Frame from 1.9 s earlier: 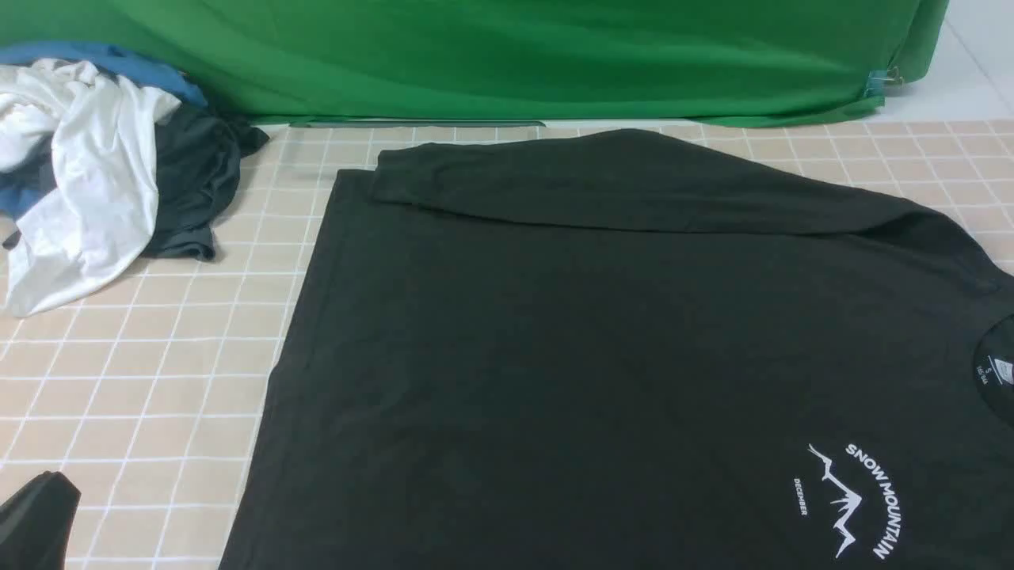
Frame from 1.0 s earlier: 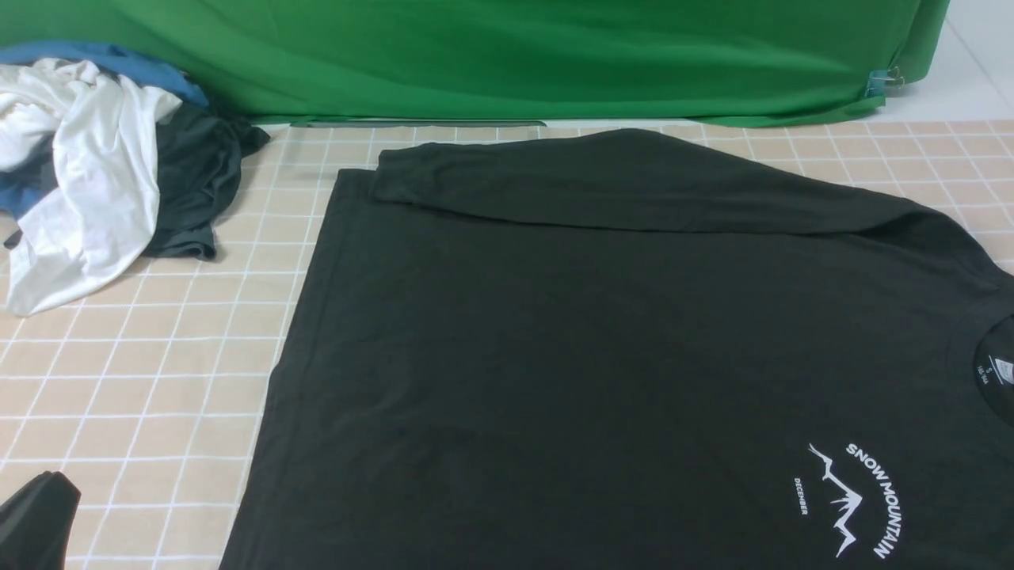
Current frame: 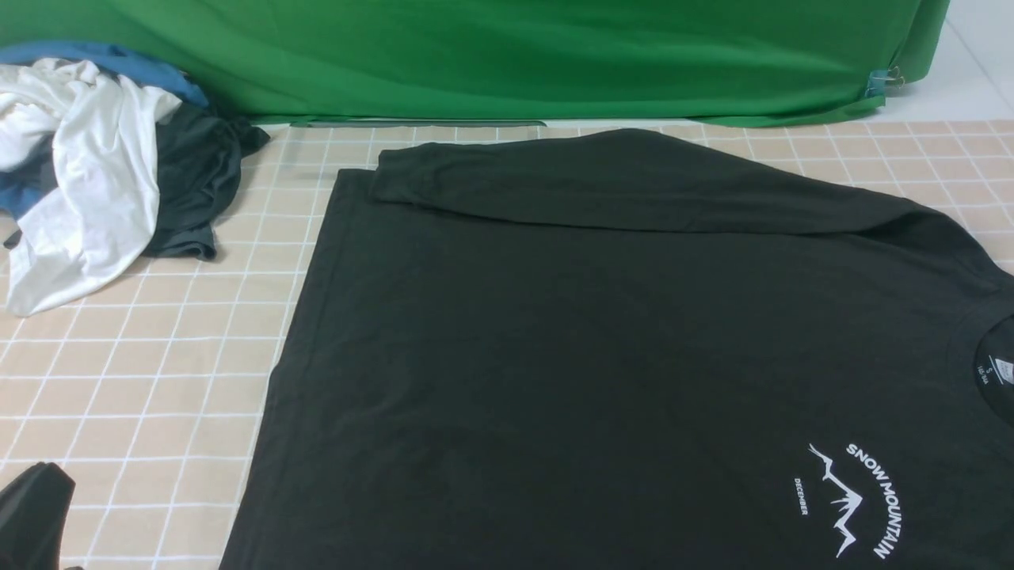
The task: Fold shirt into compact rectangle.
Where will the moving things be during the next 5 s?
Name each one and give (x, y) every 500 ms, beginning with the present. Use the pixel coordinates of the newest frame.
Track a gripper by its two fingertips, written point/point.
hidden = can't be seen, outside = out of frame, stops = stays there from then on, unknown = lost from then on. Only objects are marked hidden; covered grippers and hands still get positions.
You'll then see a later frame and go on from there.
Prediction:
robot's left gripper: (39, 482)/(42, 482) outside outside (30, 341)/(32, 340) (197, 488)/(198, 487) outside outside outside outside (412, 379)/(417, 380) (383, 260)/(388, 260)
robot's right gripper: outside outside outside outside outside (953, 397)/(958, 395) (927, 380)/(932, 378) (925, 375)/(930, 372) (924, 366)/(929, 364) stops

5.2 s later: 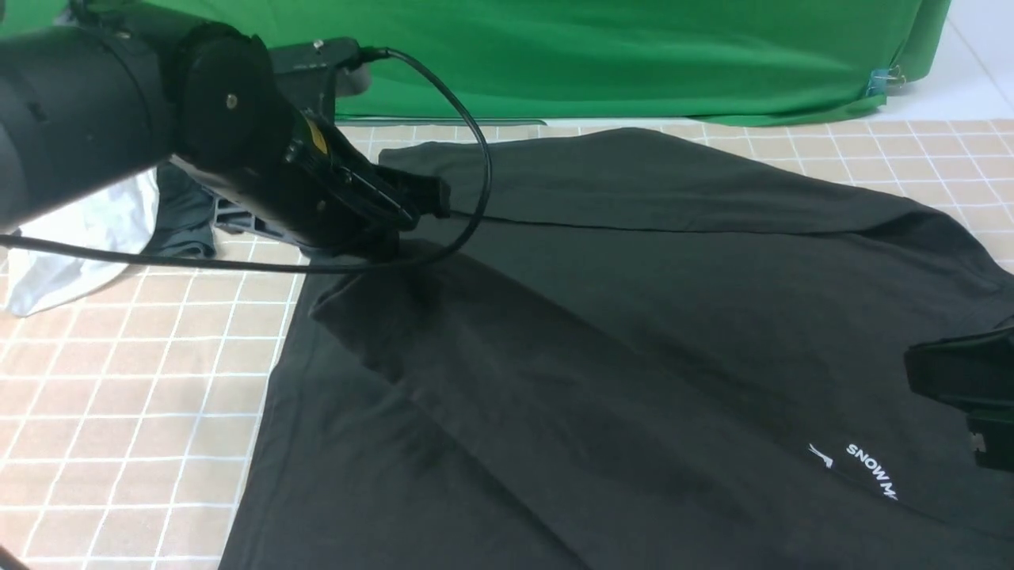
robot's left gripper: (381, 242)/(385, 242) (393, 237)/(397, 238) (370, 212)/(404, 214) outside outside (646, 538)/(714, 565) outside (669, 564)/outside outside (679, 568)/outside outside
robot's right gripper: (923, 363)/(928, 361) (923, 363)/(928, 361) (916, 396)/(922, 394) (937, 400)/(944, 397) (935, 401)/(942, 398) (929, 389)/(938, 386) (927, 385)/(937, 382) stops

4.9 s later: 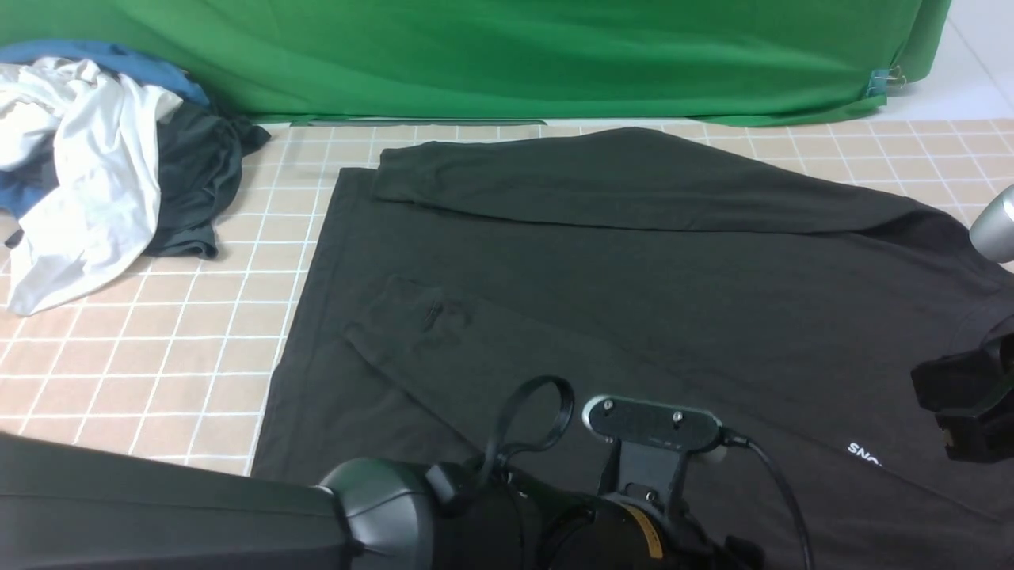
robot's left gripper: (693, 568)/outside outside outside outside (655, 549)/(690, 557) (407, 367)/(409, 367) (332, 391)/(334, 391) (291, 393)/(293, 393) (289, 392)/(291, 392) (292, 377)/(293, 376) (321, 292)/(328, 291)
robot's right gripper: (926, 381)/(936, 378) (925, 382)/(936, 378) (924, 382)/(937, 378) (924, 379)/(936, 375) (923, 377)/(936, 373) (935, 465)/(943, 461) (855, 509)/(891, 487) (816, 507)/(850, 487) (828, 453)/(834, 450) (833, 425)/(848, 419) (844, 406)/(885, 392)

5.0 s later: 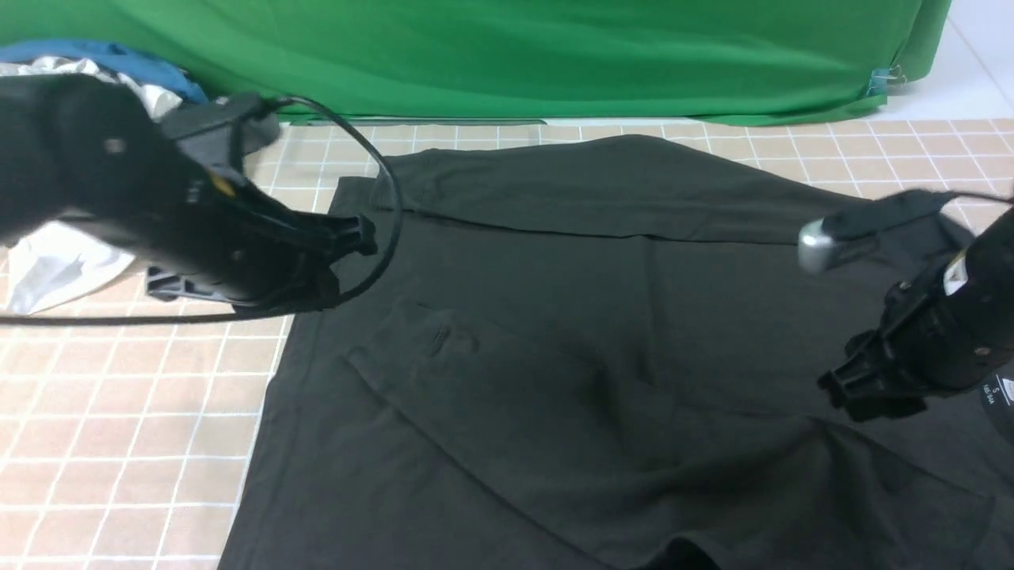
robot's left gripper: (321, 292)/(328, 291) (327, 334)/(382, 331) (359, 350)/(365, 351) (331, 294)/(335, 295) (335, 270)/(345, 272) (334, 158)/(358, 155) (360, 149)/(397, 140) (367, 182)/(406, 171) (394, 179)/(398, 179) (367, 93)/(372, 92) (356, 157)/(362, 156)
robot's right gripper: (844, 406)/(885, 392) (841, 372)/(847, 369) (834, 357)/(841, 354) (833, 358)/(841, 354) (833, 358)/(842, 354) (831, 358)/(843, 353) (831, 358)/(843, 353) (831, 359)/(844, 353) (830, 359)/(844, 353) (844, 335)/(859, 326) (880, 278)/(899, 267)

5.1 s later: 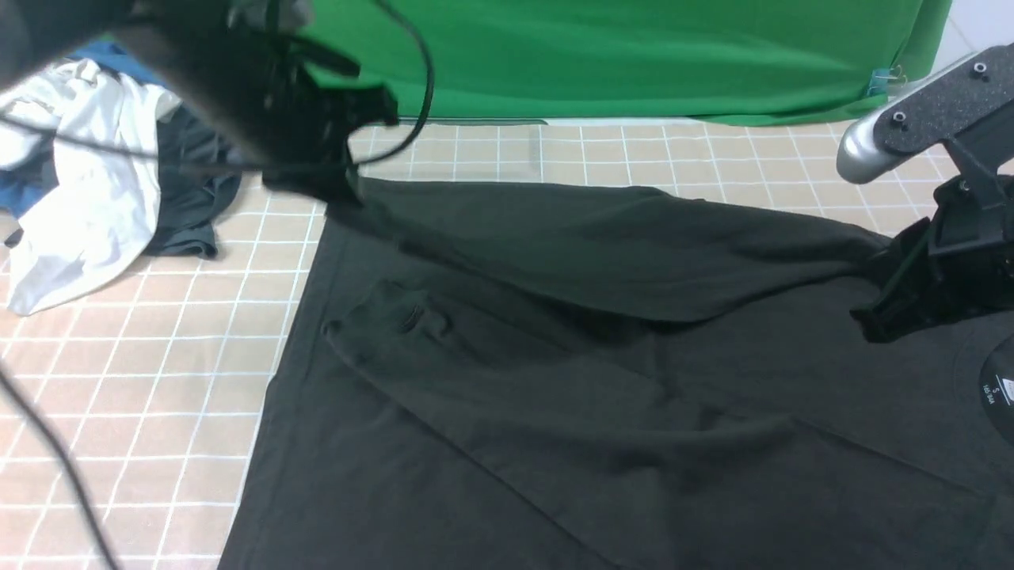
robot's left gripper: (348, 193)/(354, 192) (314, 296)/(320, 295) (312, 382)/(319, 379) (298, 373)/(345, 361) (408, 448)/(429, 445) (413, 451)/(432, 449) (417, 430)/(436, 427) (420, 412)/(439, 409) (421, 408)/(440, 405) (408, 411)/(426, 410) (391, 368)/(411, 366)
robot's right gripper: (880, 268)/(900, 257) (899, 255)/(921, 243) (965, 299)/(970, 299) (916, 244)/(974, 246) (879, 288)/(934, 291) (901, 206)/(905, 206) (906, 260)/(938, 259) (858, 272)/(898, 266) (890, 277)/(894, 277) (911, 278)/(917, 277) (897, 240)/(937, 234)

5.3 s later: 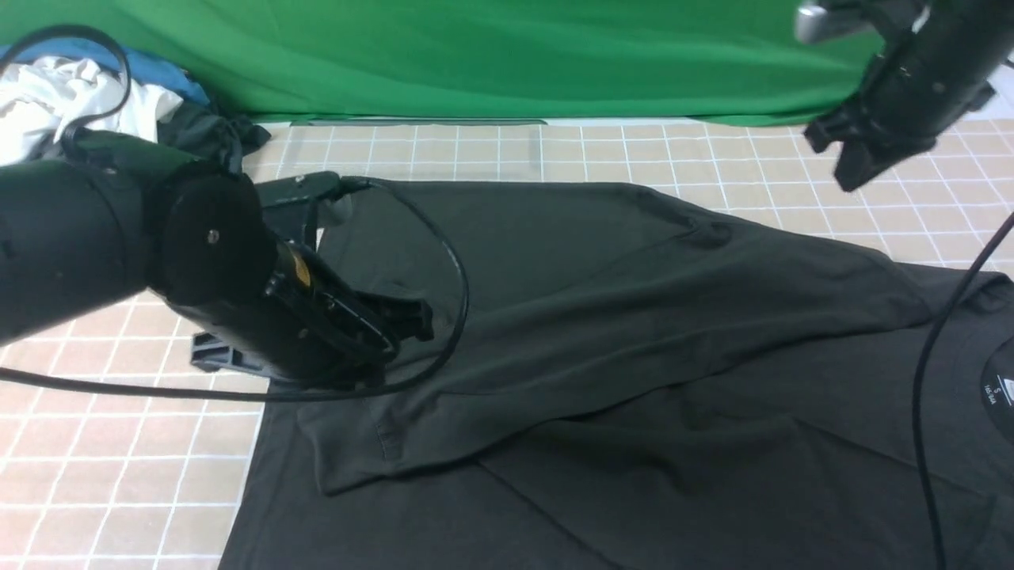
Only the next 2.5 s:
robot's left gripper: (355, 375)/(376, 373) (325, 479)/(329, 478) outside outside outside outside
robot's right gripper: (843, 179)/(847, 178) (878, 161)/(882, 160) (886, 285)/(890, 284) (892, 287)/(896, 286) (904, 261)/(908, 260) (878, 264)/(882, 263)

